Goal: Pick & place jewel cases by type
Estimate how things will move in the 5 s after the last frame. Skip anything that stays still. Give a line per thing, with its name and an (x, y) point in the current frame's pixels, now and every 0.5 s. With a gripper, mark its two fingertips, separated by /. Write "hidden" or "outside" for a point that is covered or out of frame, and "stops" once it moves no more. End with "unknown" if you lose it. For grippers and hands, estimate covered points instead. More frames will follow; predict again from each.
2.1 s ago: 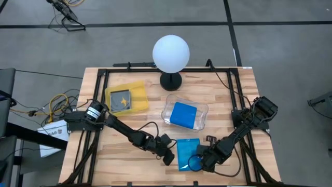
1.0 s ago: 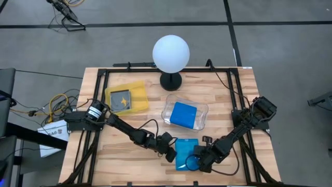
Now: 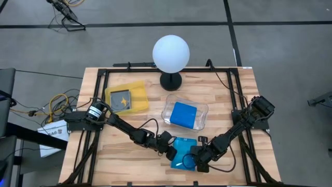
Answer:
blue jewel case: (184, 154) (184, 152) (183, 151) (179, 151) (175, 152) (169, 145) (167, 136) (167, 138) (167, 138) (165, 135) (174, 132)
robot's left gripper: (174, 149)/(178, 152) (185, 153)/(187, 156) (183, 154)/(186, 157) (180, 156)/(180, 156) (176, 156)/(176, 156) (167, 147)/(167, 147) (162, 139)/(162, 139) (162, 141)/(162, 141) (162, 140)/(162, 140) (157, 130)/(157, 130) (171, 134)/(171, 134)
robot's right gripper: (193, 152)/(193, 152) (189, 151)/(189, 151) (189, 150)/(189, 150) (190, 151)/(190, 151) (193, 156)/(193, 156) (202, 151)/(202, 151) (205, 142)/(205, 142) (206, 139)/(206, 139) (206, 140)/(206, 140) (203, 135)/(203, 135) (205, 135)/(205, 135)

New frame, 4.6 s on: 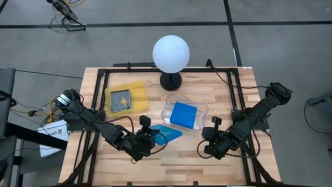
blue jewel case: (165, 135) (176, 131) (175, 127) (177, 125) (179, 122) (179, 122) (179, 124) (180, 125) (182, 126) (184, 120) (186, 117)
robot's left gripper: (159, 131)/(159, 131) (174, 131)/(174, 131) (177, 123)/(177, 123) (181, 123)/(181, 123) (181, 121)/(181, 121) (181, 120)/(181, 121) (181, 121)/(181, 123) (185, 118)/(184, 122) (185, 118)/(182, 125) (185, 112)/(183, 120) (185, 112)/(183, 119)
robot's right gripper: (203, 134)/(203, 134) (205, 136)/(205, 136) (208, 136)/(208, 136) (205, 133)/(205, 133) (202, 128)/(202, 128) stops

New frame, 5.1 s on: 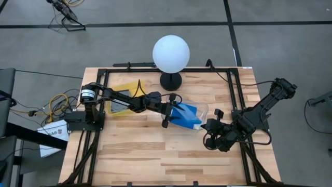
blue jewel case: (186, 117) (186, 116) (186, 118) (187, 122) (186, 122) (186, 121) (186, 120) (186, 121) (186, 123) (186, 124) (184, 124)
robot's left gripper: (185, 112)/(183, 119) (183, 115)/(183, 117) (184, 113)/(184, 114) (185, 110)/(184, 111) (185, 109)/(185, 111) (186, 109)/(186, 111) (186, 107)/(186, 109) (182, 102)/(182, 108) (171, 101)/(171, 108) (161, 104)/(162, 110) (159, 106)/(159, 112)
robot's right gripper: (201, 126)/(201, 126) (201, 126)/(201, 126) (201, 125)/(201, 125) (201, 115)/(201, 115) (200, 116)/(203, 109) (195, 114)/(199, 106) (196, 112)/(196, 111) (199, 113)/(199, 112) (197, 118)/(197, 117) (190, 120)/(190, 119) (191, 121)/(191, 119)

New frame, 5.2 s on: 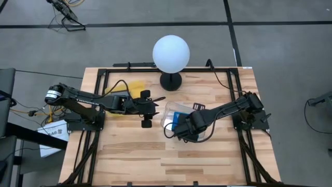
blue jewel case: (184, 125) (182, 125) (182, 125) (182, 126) (181, 126) (181, 126) (181, 126) (179, 124) (179, 125) stops
robot's right gripper: (192, 122)/(193, 120) (193, 123)/(194, 120) (191, 127)/(194, 118) (192, 133)/(194, 123) (202, 132)/(202, 131) (202, 133)/(202, 133) (200, 133)/(200, 133) (193, 130)/(193, 130) (196, 129)/(196, 129) (193, 134)/(193, 134) (189, 133)/(189, 133)

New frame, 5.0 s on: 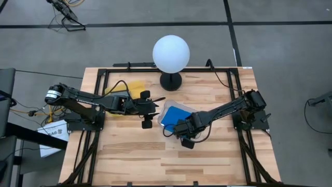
robot's left gripper: (159, 107)/(159, 113) (159, 107)/(159, 113) (160, 107)/(160, 114) (165, 110)/(165, 116) (167, 107)/(168, 113) (167, 107)/(168, 113) (166, 109)/(168, 114) (166, 109)/(168, 114) (167, 115)/(167, 120) (149, 115)/(149, 120) (139, 115)/(138, 121)
robot's right gripper: (189, 133)/(189, 133) (191, 134)/(191, 134) (193, 130)/(193, 130) (200, 133)/(200, 133) (210, 131)/(210, 131) (219, 133)/(219, 133) (220, 132)/(220, 132) (216, 127)/(216, 127) (210, 119)/(210, 119) stops

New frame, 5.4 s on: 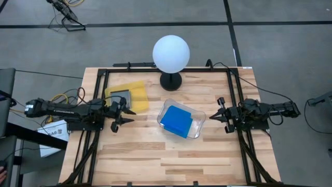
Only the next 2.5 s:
robot's left gripper: (136, 116)/(134, 121) (132, 112)/(132, 117) stops

